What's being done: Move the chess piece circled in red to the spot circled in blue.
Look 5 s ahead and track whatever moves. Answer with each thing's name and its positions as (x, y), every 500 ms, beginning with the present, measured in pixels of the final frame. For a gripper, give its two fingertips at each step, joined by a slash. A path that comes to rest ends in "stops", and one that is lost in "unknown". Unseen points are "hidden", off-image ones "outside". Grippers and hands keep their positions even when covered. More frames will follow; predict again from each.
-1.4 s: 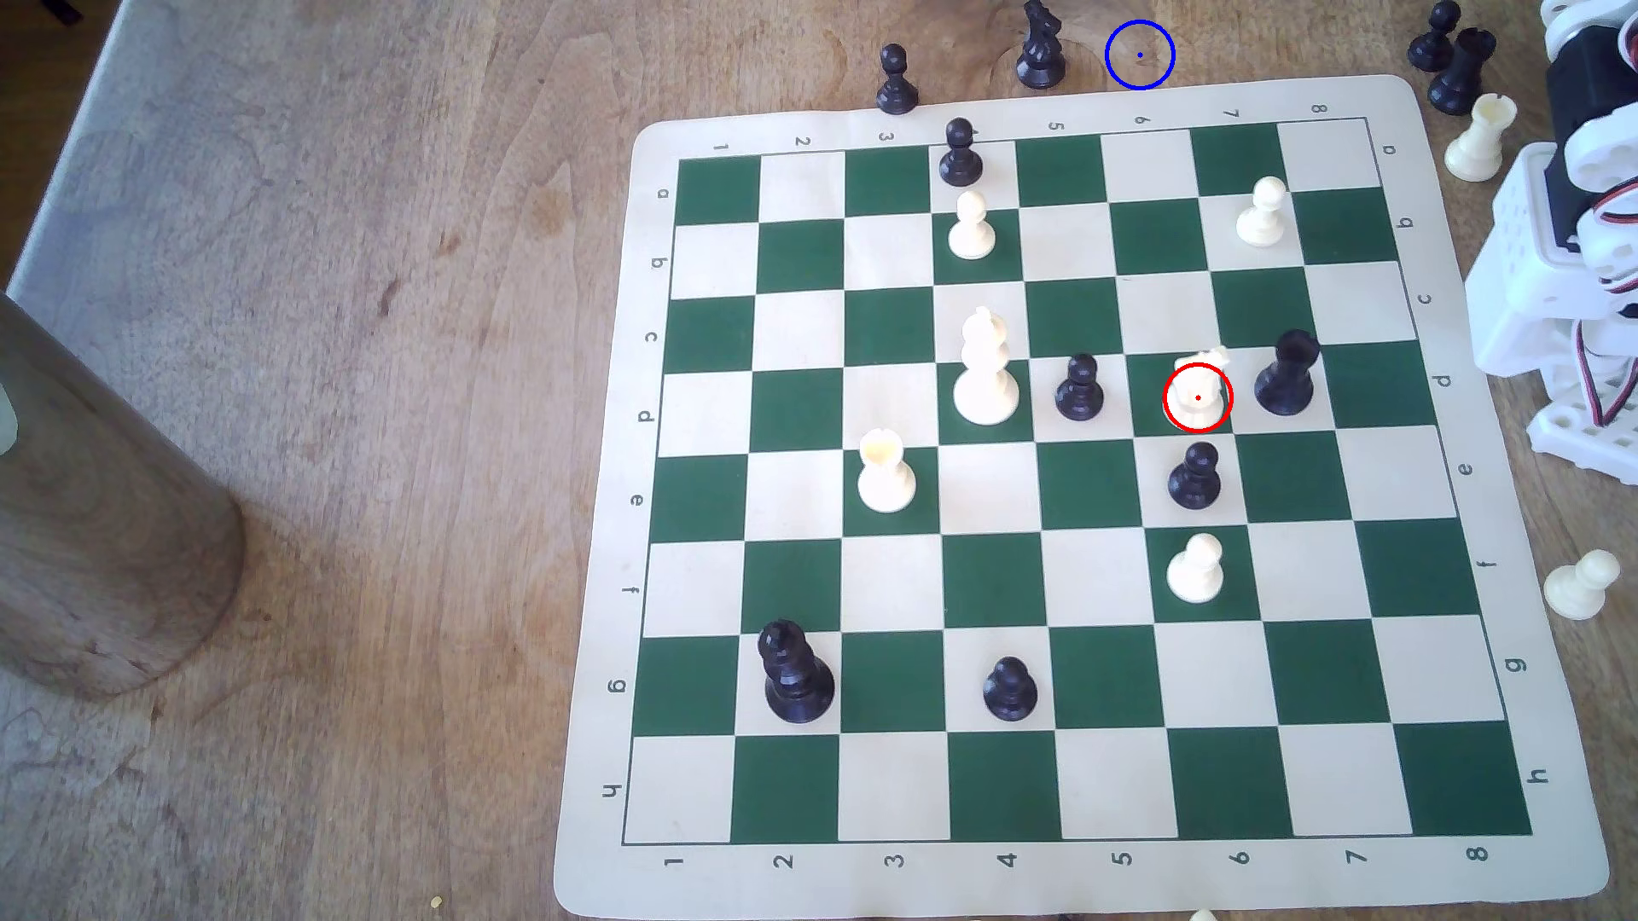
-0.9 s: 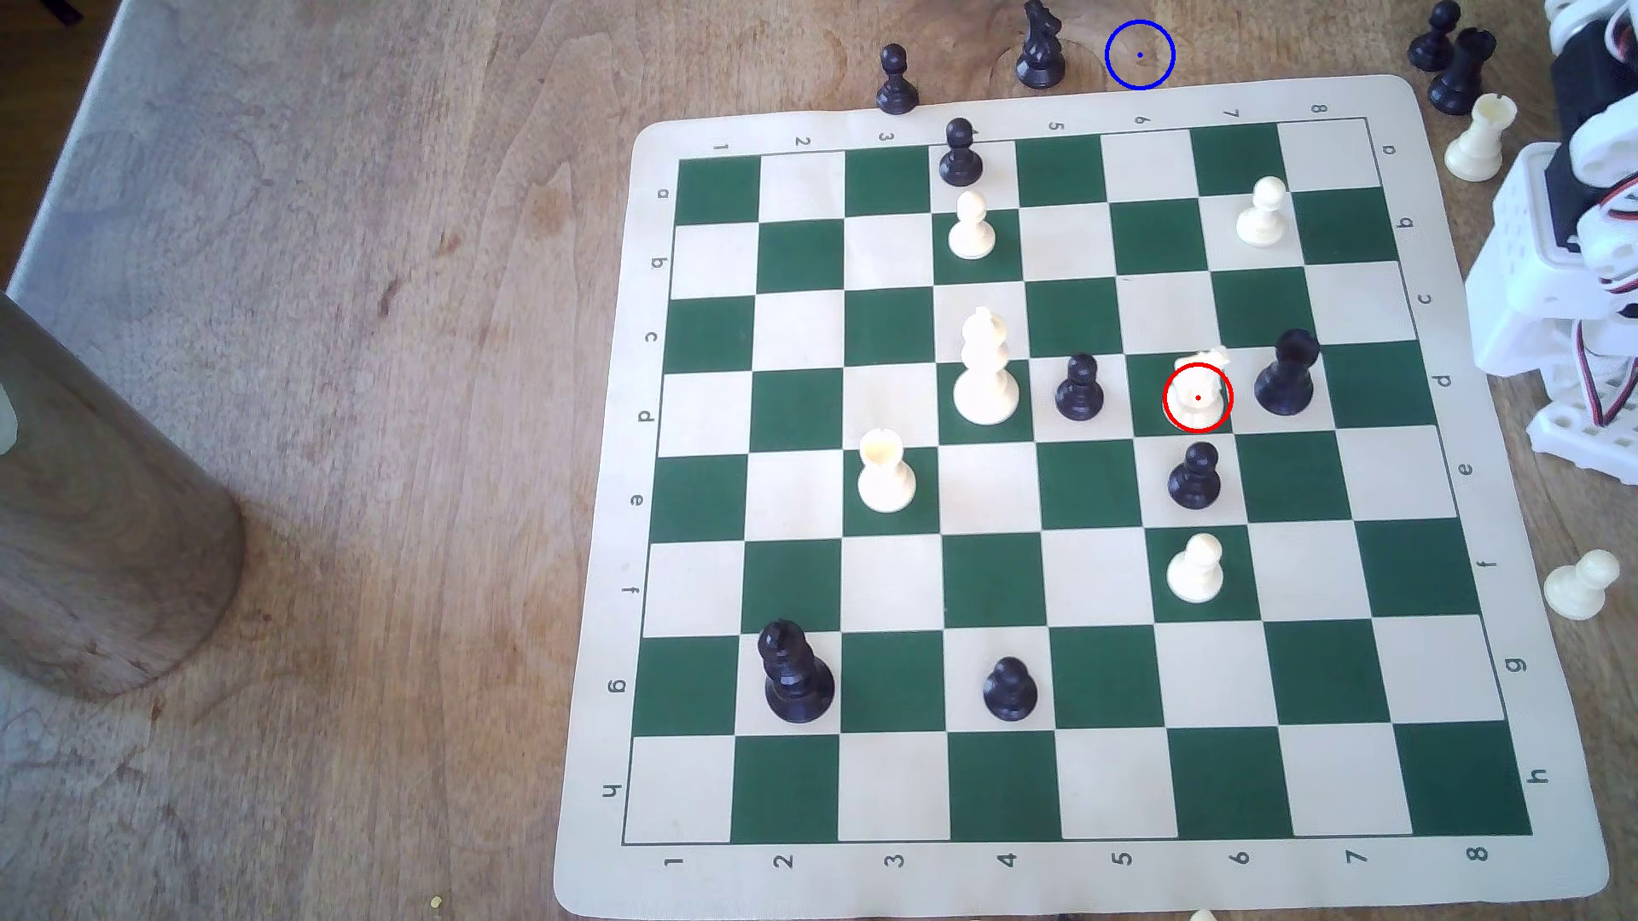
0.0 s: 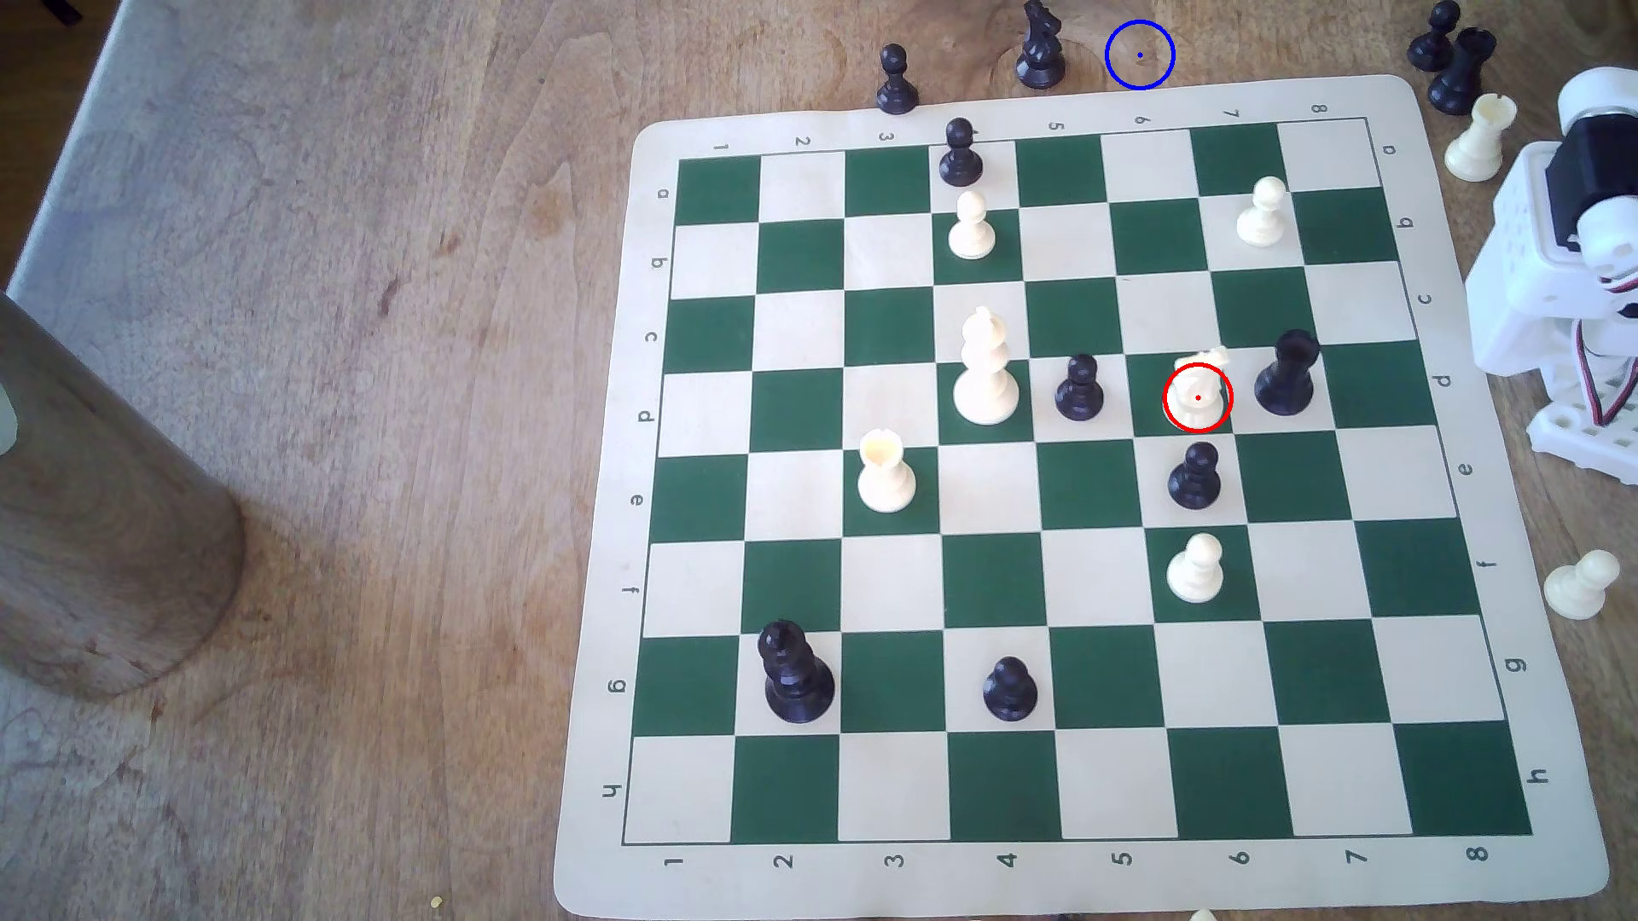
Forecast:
white knight chess piece: (1198, 389) (1198, 389) (1198, 389) (1198, 389) (1198, 389) (1198, 389) (1198, 389) (1201, 383) (1208, 367) (1196, 280) (1173, 145)
gripper: outside (1414, 35)/(1413, 31) (1326, 283)/(1315, 260) (1288, 343)/(1270, 301) (1251, 379)/(1234, 335) (1217, 375)/(1203, 331) (1194, 409)/(1182, 373) (1202, 421)/(1194, 400) (1218, 415)/(1216, 409) (1182, 246)/(1182, 239) (1168, 37)/(1171, 31)

